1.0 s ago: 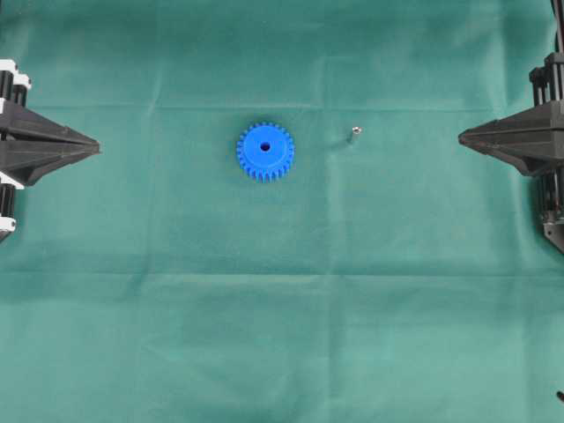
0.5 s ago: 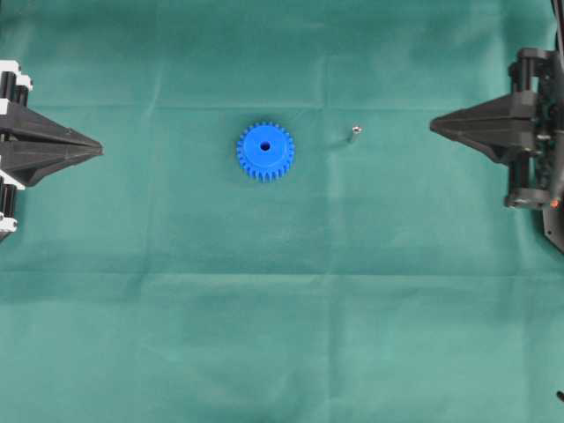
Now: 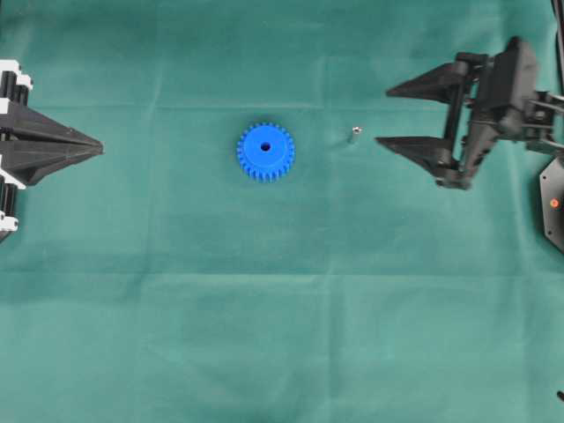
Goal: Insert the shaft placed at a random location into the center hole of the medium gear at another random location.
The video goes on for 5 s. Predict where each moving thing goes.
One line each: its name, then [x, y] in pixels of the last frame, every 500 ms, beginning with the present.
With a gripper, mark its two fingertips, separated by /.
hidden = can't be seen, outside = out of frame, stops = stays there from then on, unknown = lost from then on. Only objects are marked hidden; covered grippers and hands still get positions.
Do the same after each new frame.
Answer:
small metal shaft: [354, 135] [354, 135] [354, 134] [354, 133] [353, 128] [354, 118] [347, 120] [316, 127] [281, 136] [262, 141] [262, 145]
robot's right gripper: [372, 142]/[383, 89] [347, 145]/[359, 101] [345, 147]/[356, 106] [349, 132]/[351, 125] [347, 127]/[349, 120] [348, 115]/[350, 107] [348, 115]/[350, 107] [309, 126]/[311, 118] [268, 138]/[269, 130] [252, 143]/[253, 134] [254, 148]/[255, 140]

